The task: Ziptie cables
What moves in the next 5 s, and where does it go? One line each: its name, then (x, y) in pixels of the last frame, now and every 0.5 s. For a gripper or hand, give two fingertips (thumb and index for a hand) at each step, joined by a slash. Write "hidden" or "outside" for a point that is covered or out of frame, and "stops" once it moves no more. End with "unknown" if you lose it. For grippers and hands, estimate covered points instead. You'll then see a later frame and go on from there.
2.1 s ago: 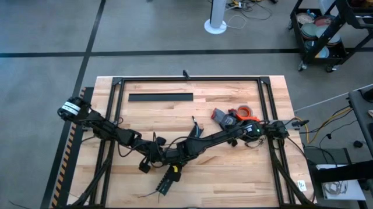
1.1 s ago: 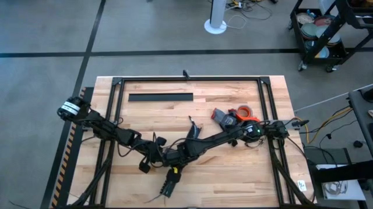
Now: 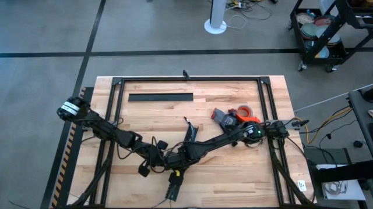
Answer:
black slotted cable duct: (182, 162) (182, 163) (182, 163) (182, 164) (183, 164) (183, 165) (182, 164) (178, 156) (175, 146) stops
blue and black cable bundle: (181, 162) (181, 163) (181, 163) (181, 164) (182, 164) (182, 165) (181, 164) (177, 156) (174, 146) stops
left gripper: (174, 160)/(173, 162) (174, 162)/(173, 164) (173, 163)/(172, 165) (173, 164)/(172, 166) (173, 165)/(172, 166) (173, 166)/(172, 167) (172, 164)/(171, 166) (169, 155)/(168, 156) (167, 142)/(166, 144) (167, 140)/(165, 142) (166, 134)/(164, 143)
right gripper: (176, 164)/(178, 165) (176, 165)/(178, 167) (176, 166)/(178, 167) (177, 167)/(178, 168) (177, 168)/(179, 169) (178, 168)/(179, 170) (177, 166)/(178, 167) (173, 157)/(175, 159) (170, 146)/(172, 147) stops

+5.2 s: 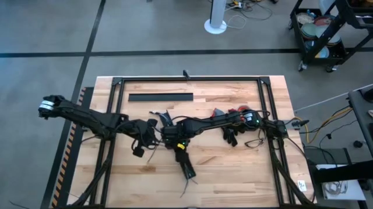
black zip tie: (156, 149) (157, 151) (159, 153) stops
left gripper: (165, 131)/(163, 144) (167, 135)/(165, 148) (169, 138)/(167, 152) (170, 141)/(168, 155) (171, 145)/(167, 158) (170, 146)/(167, 159) (165, 148)/(163, 157) (162, 150)/(161, 156) (164, 150)/(163, 155) (166, 150)/(165, 153) (167, 150)/(166, 153)

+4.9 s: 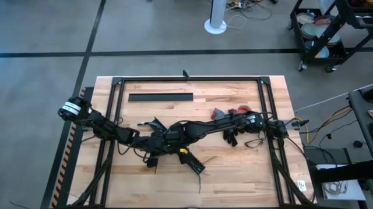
black zip tie: (159, 156) (158, 157) (157, 157) (157, 158) (157, 159) (156, 162) (155, 165) stops
left gripper: (167, 150)/(166, 152) (166, 153)/(165, 155) (166, 155)/(164, 157) (165, 157)/(164, 159) (164, 158)/(163, 160) (162, 161)/(161, 164) (159, 164)/(157, 169) (158, 165)/(156, 171) (158, 166)/(156, 174) (159, 165)/(156, 174) (159, 159)/(156, 167)
right gripper: (171, 149)/(177, 145) (169, 156)/(175, 150) (167, 160)/(173, 154) (167, 162)/(171, 157) (166, 162)/(169, 158) (165, 161)/(167, 159) (165, 161)/(167, 159) (166, 160)/(167, 158) (167, 159)/(170, 156) (170, 156)/(172, 154) (172, 151)/(174, 148)

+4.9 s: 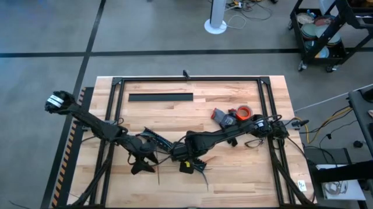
flat black duct cover: (161, 97) (161, 97) (161, 97) (161, 97) (161, 97) (162, 97) (163, 97) (165, 97) (168, 100) (173, 104) (174, 105)
left gripper: (159, 163)/(156, 172) (160, 140)/(159, 147) (162, 117)/(162, 123) (164, 107)/(165, 112) (165, 105)/(167, 110) (166, 104)/(168, 109) (167, 104)/(169, 109) (168, 104)/(169, 109) (171, 104)/(172, 109) (175, 103)/(175, 110) (177, 102)/(178, 113)
right gripper: (170, 155)/(173, 153) (178, 133)/(179, 127) (186, 110)/(186, 101) (189, 101)/(189, 92) (188, 100)/(188, 93) (189, 99)/(189, 93) (190, 98)/(190, 93) (191, 98)/(191, 92) (194, 101)/(194, 95) (198, 106)/(198, 100) (198, 109)/(199, 103)
human hand: outside outside (205, 208)/(212, 204) (206, 207)/(212, 203) (208, 205)/(214, 202) (209, 203)/(215, 201) (210, 201)/(216, 199) (210, 199)/(216, 197) outside outside outside

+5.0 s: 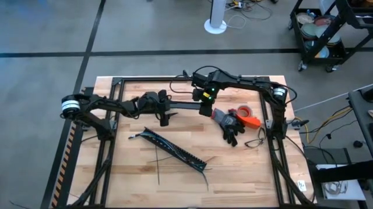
flat black duct cover: (174, 105) (172, 109) (166, 114) (163, 119) (160, 124) (157, 129) (160, 130) (163, 129) (177, 129) (197, 127) (204, 119)
left gripper: (177, 102)/(178, 113) (175, 105)/(175, 113) (171, 114)/(171, 116) (169, 117)/(168, 120) (167, 120)/(165, 124) (165, 124)/(163, 128) (168, 124)/(164, 129) (170, 122)/(164, 129) (171, 108)/(170, 116) (159, 110)/(157, 118) (171, 126)/(166, 137)
right gripper: (198, 109)/(199, 103) (197, 114)/(198, 109) (193, 118)/(194, 114) (186, 121)/(187, 117) (180, 123)/(179, 119) (174, 126)/(173, 122) (175, 128)/(173, 124) (176, 128)/(175, 123) (185, 130)/(184, 126) (210, 134)/(212, 129) (216, 129)/(219, 125)

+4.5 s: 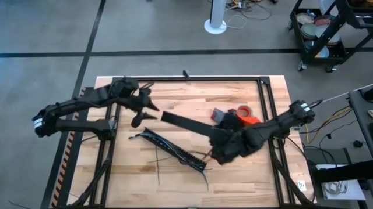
flat black duct cover: (197, 127) (204, 119) (211, 110) (213, 109) (213, 110) (212, 112) (210, 118) (207, 130) (204, 142) (203, 148) (202, 150)
black zip tie: (157, 165) (157, 165) (157, 165) (159, 166) (164, 166) (167, 166) (160, 169) stops
left gripper: (159, 110)/(157, 118) (171, 126)/(166, 137) (183, 142)/(175, 155) (186, 151)/(178, 163) (184, 148)/(180, 156) (181, 145)/(179, 152) (178, 148)/(175, 156) (187, 143)/(181, 153) (196, 138)/(188, 151) (199, 139)/(191, 151) (197, 142)/(191, 153)
right gripper: (210, 134)/(212, 129) (216, 129)/(219, 125) (222, 125)/(225, 122) (223, 124)/(227, 121) (223, 124)/(227, 121) (223, 127)/(227, 124) (223, 132)/(226, 128) (222, 142)/(225, 138) (221, 152)/(223, 148) (221, 157)/(222, 152) (220, 158)/(222, 154)

